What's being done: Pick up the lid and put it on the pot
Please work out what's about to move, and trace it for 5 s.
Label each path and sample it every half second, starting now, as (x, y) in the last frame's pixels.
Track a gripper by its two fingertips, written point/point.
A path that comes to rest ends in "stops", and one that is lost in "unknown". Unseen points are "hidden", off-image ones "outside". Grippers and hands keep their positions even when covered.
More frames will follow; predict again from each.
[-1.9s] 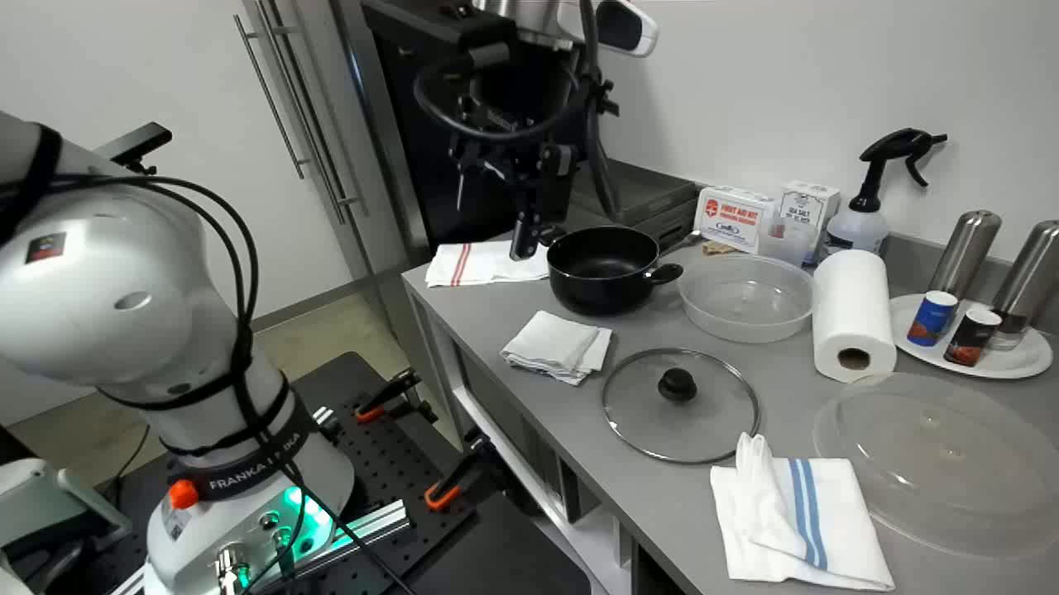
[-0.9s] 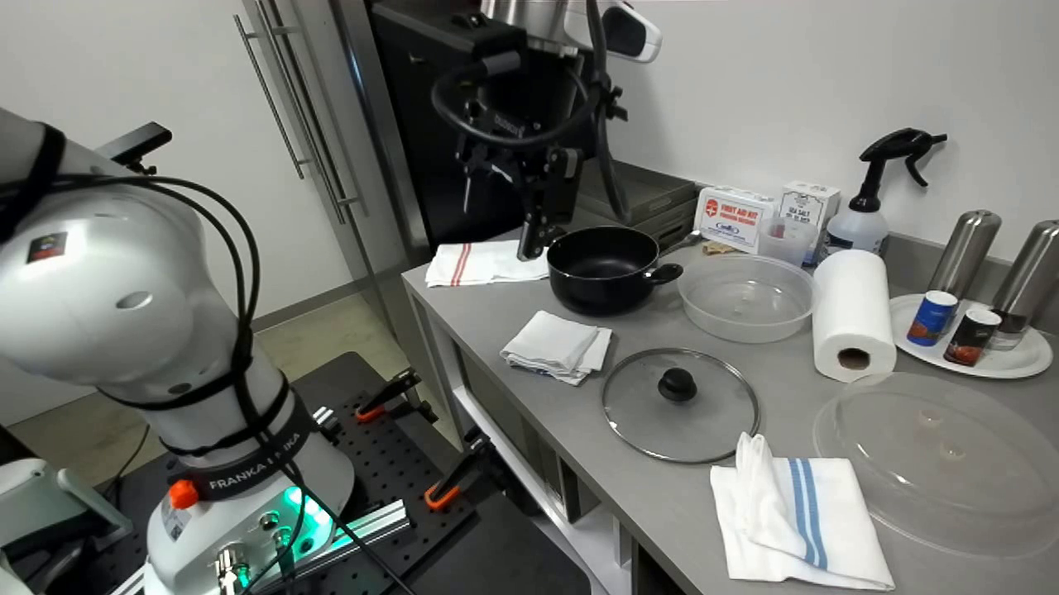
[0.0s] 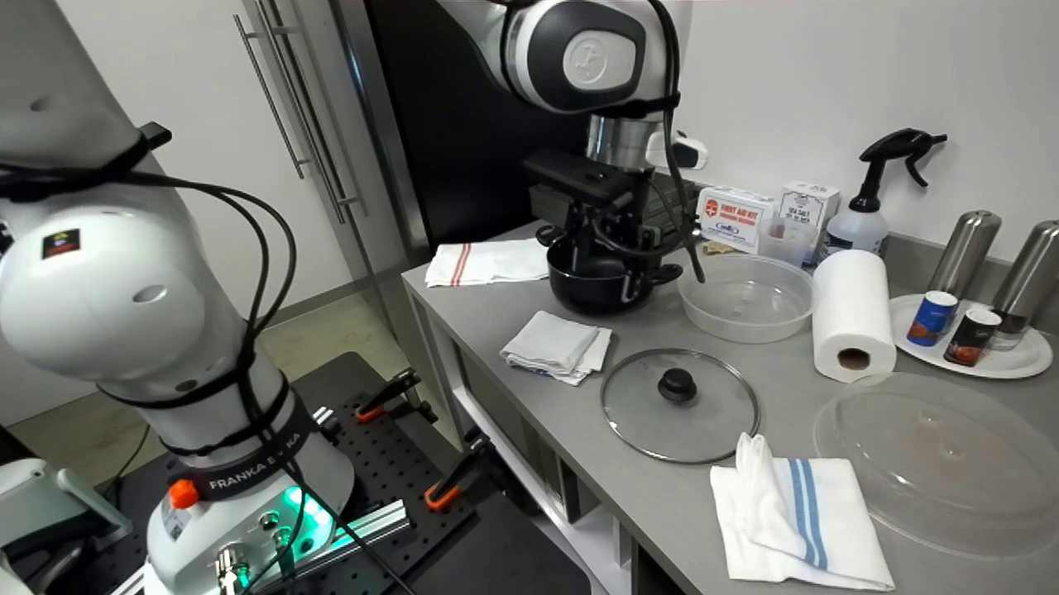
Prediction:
gripper: (629, 299)/(583, 273) (664, 330)/(624, 303) (689, 359)/(652, 331) (707, 371)/(674, 340) (711, 383)/(681, 348) (700, 383)/(671, 348) (680, 394)/(654, 358) (679, 399)/(653, 362) (684, 402)/(657, 365) (691, 405)/(664, 369) (691, 400)/(673, 376)

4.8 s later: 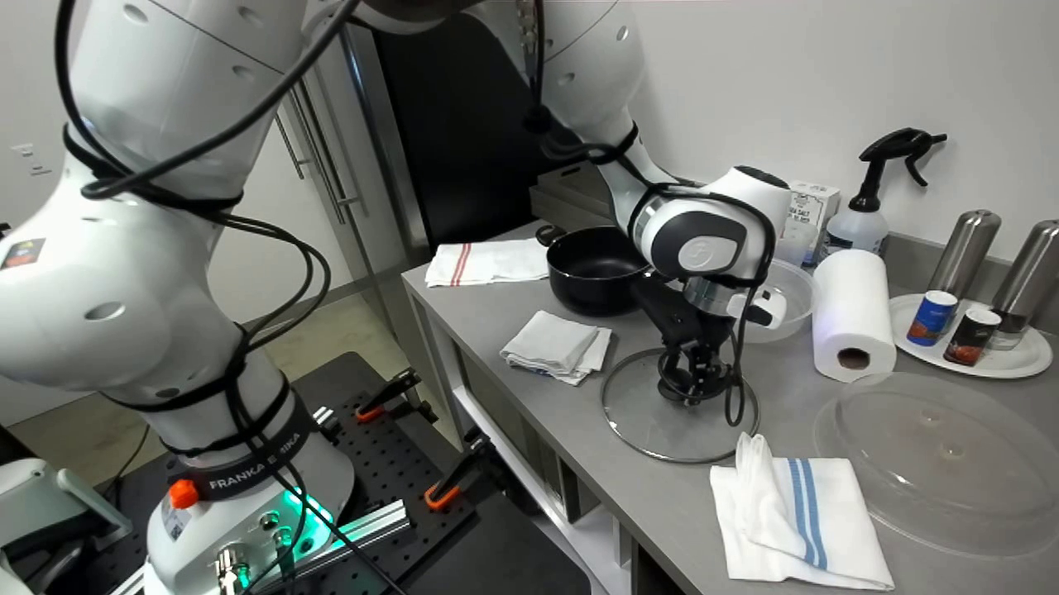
glass lid with black knob: (680, 405) (682, 405) (684, 402) (693, 383) (692, 336) (675, 291) (647, 266) (630, 253) (617, 242) stops
gripper: (691, 404)/(669, 375) (692, 395)/(677, 376) (693, 396)/(678, 376) (703, 373)/(684, 354) (703, 321)/(680, 306) (687, 268)/(661, 260) (653, 243)/(628, 239) (632, 228)/(607, 228) (626, 221)/(602, 222) stops

